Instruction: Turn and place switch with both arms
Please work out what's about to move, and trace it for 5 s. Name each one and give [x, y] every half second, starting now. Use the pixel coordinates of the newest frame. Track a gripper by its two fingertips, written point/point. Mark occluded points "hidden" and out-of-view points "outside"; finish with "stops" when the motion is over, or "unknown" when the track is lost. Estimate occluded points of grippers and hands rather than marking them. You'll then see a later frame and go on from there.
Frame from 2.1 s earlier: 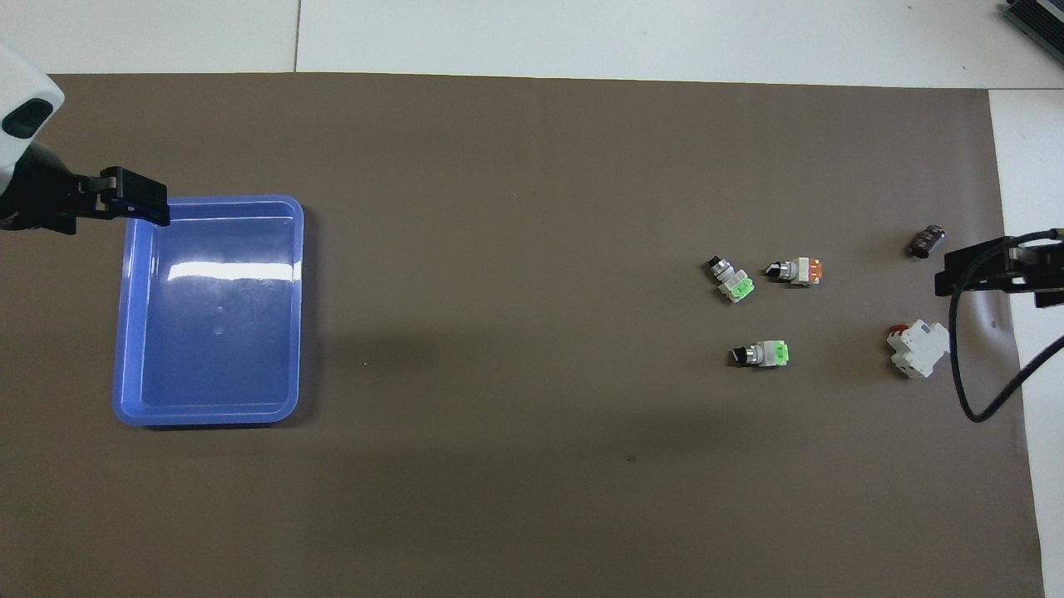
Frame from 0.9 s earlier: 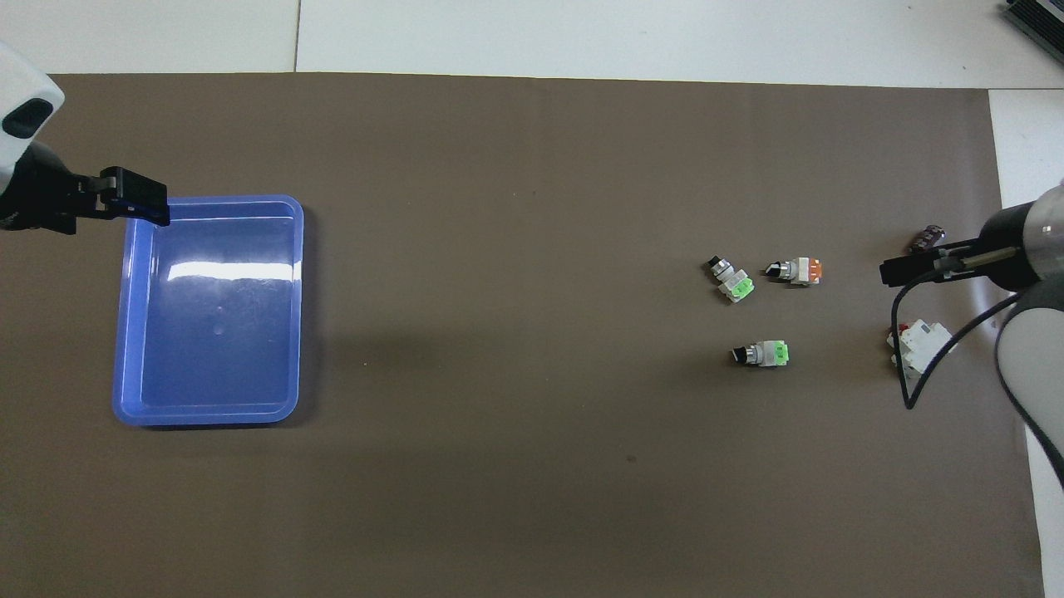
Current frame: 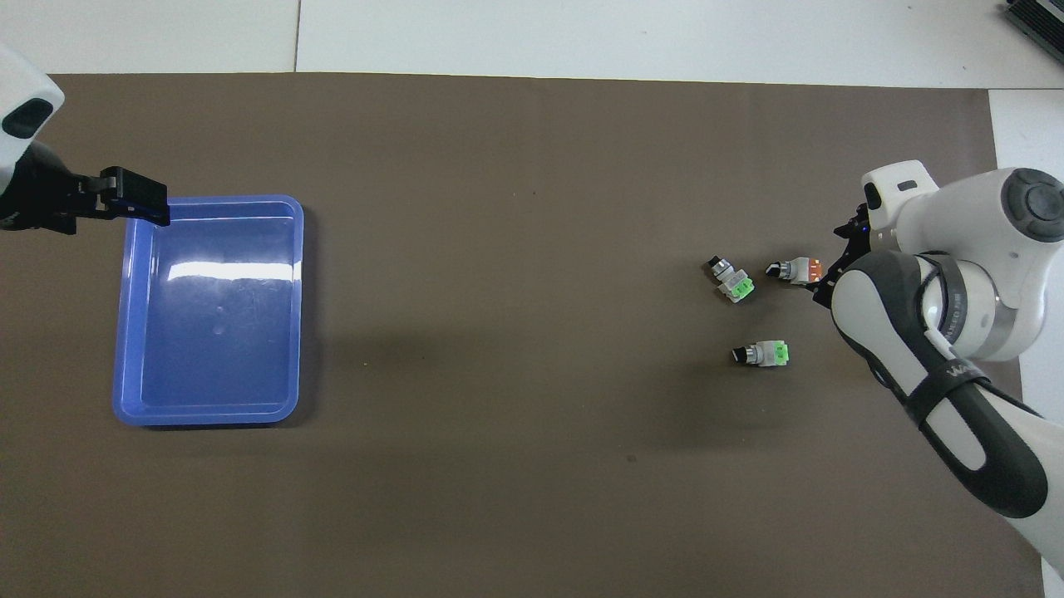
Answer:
grey rotary switch with orange and green base: [795, 271] [795, 271] [795, 271] [793, 266] [731, 249] [605, 242] [480, 238] [473, 242] [466, 262] [450, 276] [450, 276]
robot's left gripper: [160, 214]/[71, 223] [160, 214]/[71, 223] [160, 214]/[71, 223] [160, 214]/[71, 223] [160, 214]/[71, 223] [165, 215]/[76, 223] [242, 231]/[168, 241] [292, 206]/[244, 238] [324, 192]/[294, 238] [403, 214]/[380, 256] [394, 222]/[376, 263]
robot's right gripper: [836, 235]/[810, 286] [806, 246]/[790, 298] [801, 246]/[786, 295] [793, 258]/[788, 282] [748, 232]/[746, 260] [599, 229]/[597, 260] [470, 223]/[460, 259] [470, 222]/[459, 261] [463, 243]/[455, 281] [451, 255]/[442, 293] [451, 255]/[442, 293]

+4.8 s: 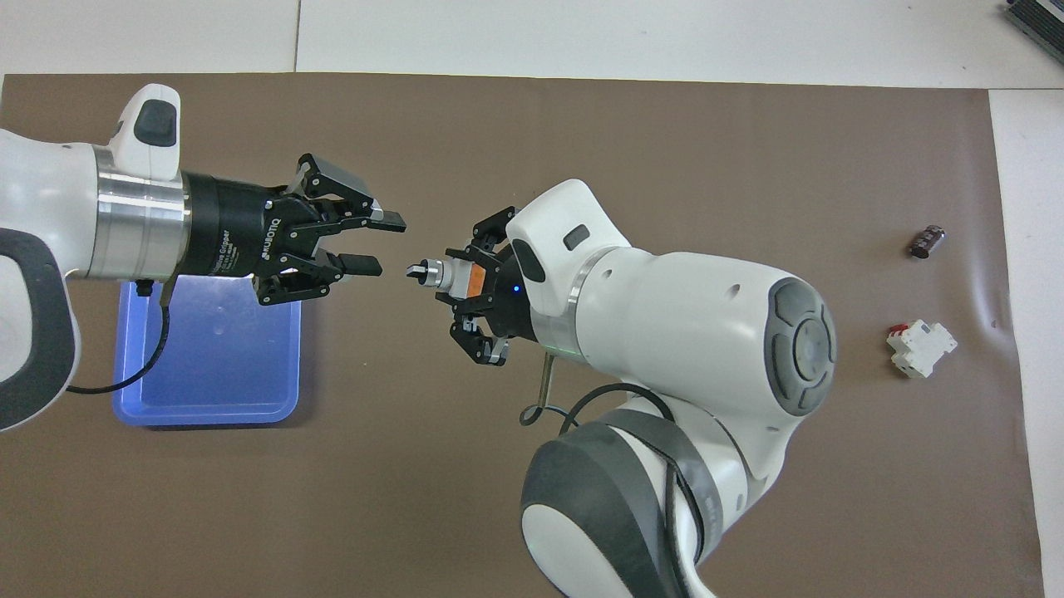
robot's left gripper: [398, 221]/[376, 262] [393, 227]/[380, 265] [397, 239]/[388, 277] [403, 254]/[396, 293] [420, 243]/[414, 281] [418, 251]/[415, 274] [416, 256]/[415, 265] [418, 254]/[415, 262] [420, 254]/[416, 260] [423, 262]/[418, 264] [418, 284]/[413, 283]
robot's right gripper: [451, 255]/[442, 293] [451, 255]/[442, 293] [451, 255]/[442, 293] [451, 255]/[442, 293] [451, 254]/[442, 292] [453, 250]/[444, 288] [454, 249]/[445, 288] [454, 249]/[445, 288] [454, 251]/[445, 290] [452, 259]/[444, 297] [445, 276]/[437, 314]

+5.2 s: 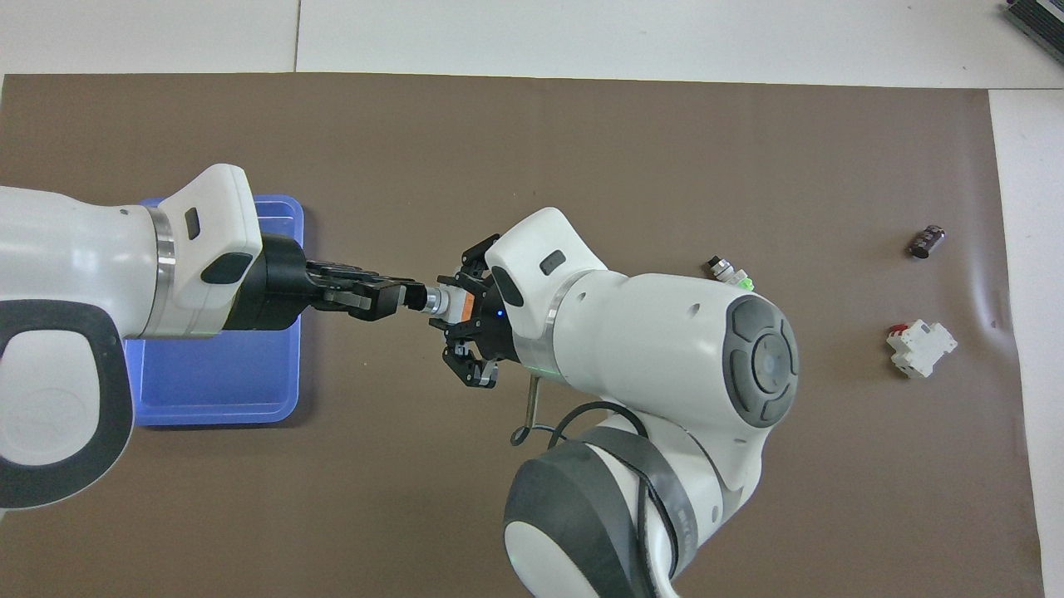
grey rotary switch with orange and green base: [442, 302] [437, 311] [437, 312] [427, 320] [408, 335] [299, 331] [216, 347] [162, 357] [159, 373] [167, 389] [195, 385]
robot's left gripper: [416, 291]/[411, 289] [411, 301]/[406, 297] [410, 303]/[405, 300] [403, 319]/[398, 315] [383, 333]/[378, 330] [275, 326]/[270, 324] [188, 342]/[182, 340] [137, 352]/[131, 350] [131, 360]/[125, 359] [132, 354]/[110, 349] [143, 303]/[113, 297]
robot's right gripper: [442, 282]/[435, 320] [438, 290]/[431, 327] [437, 292]/[430, 329] [455, 256]/[440, 316] [505, 204]/[477, 287] [655, 132]/[612, 206] [763, 123]/[701, 177] [844, 168]/[766, 188] [1015, 222]/[923, 223] [1047, 274]/[954, 263] [1036, 286]/[943, 275]

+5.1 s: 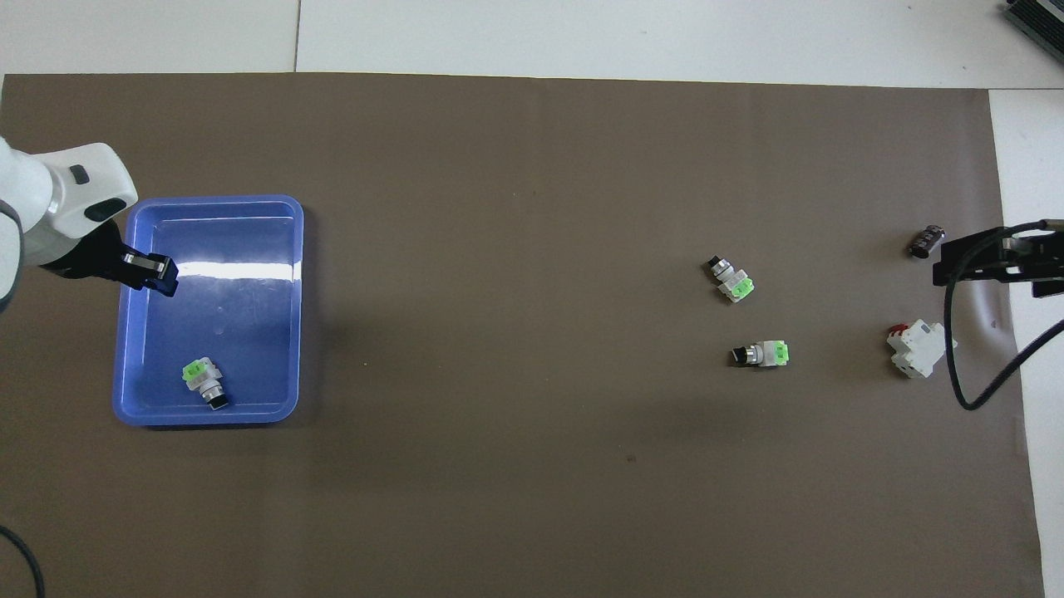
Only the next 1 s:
robot's left gripper: [166, 289]/[136, 283] [210, 271]/[177, 265] [148, 261]/[103, 255]

